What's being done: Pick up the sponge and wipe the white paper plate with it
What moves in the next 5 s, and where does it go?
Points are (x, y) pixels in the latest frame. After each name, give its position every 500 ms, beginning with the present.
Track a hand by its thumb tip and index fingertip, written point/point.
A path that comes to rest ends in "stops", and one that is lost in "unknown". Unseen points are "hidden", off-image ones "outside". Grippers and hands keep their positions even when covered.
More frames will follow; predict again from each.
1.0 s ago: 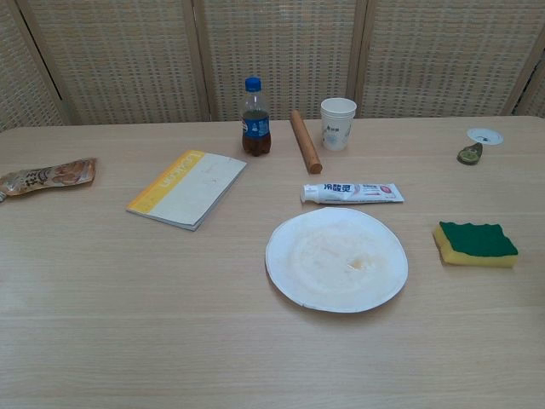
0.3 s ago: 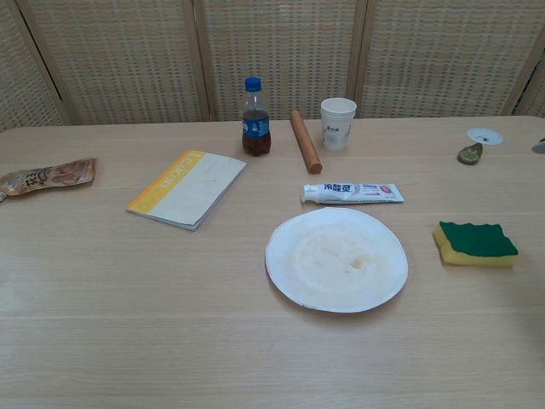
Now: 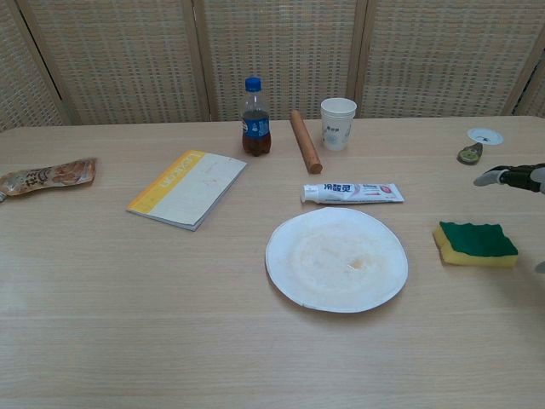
yellow and green sponge: (475, 245) (475, 245) (476, 245) (429, 219) (347, 232) (344, 261) (349, 274) (348, 271) (340, 261) (337, 264) (324, 246)
white paper plate: (336, 260) (336, 260) (336, 260) (336, 260) (336, 260) (338, 260) (344, 261) stops
silver five-fingered robot hand: (536, 269)/(475, 182) (480, 262)/(431, 197) (465, 258)/(442, 222) (421, 231)/(399, 193) (338, 242)/(317, 203) (336, 274)/(313, 238) (337, 289)/(317, 254) (334, 285)/(317, 251) (325, 273)/(311, 238) (321, 278)/(307, 244) (306, 254)/(297, 224)

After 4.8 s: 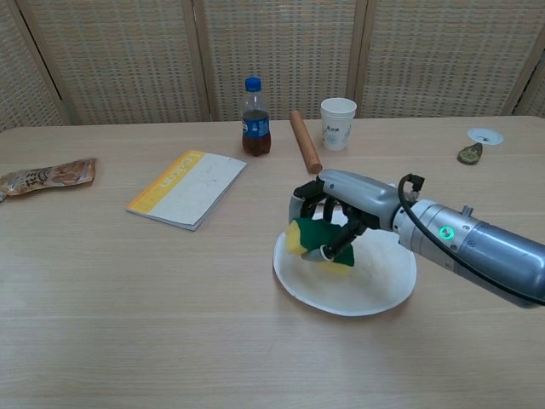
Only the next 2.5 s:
yellow and green sponge: (320, 245) (331, 249) (332, 242) (356, 271) (342, 238) (399, 202)
silver five-fingered robot hand: (302, 256)/(292, 222) (313, 248)/(306, 227) (313, 240)/(306, 221) (339, 277)/(326, 258) (323, 243)/(310, 224) (383, 213)/(368, 197)

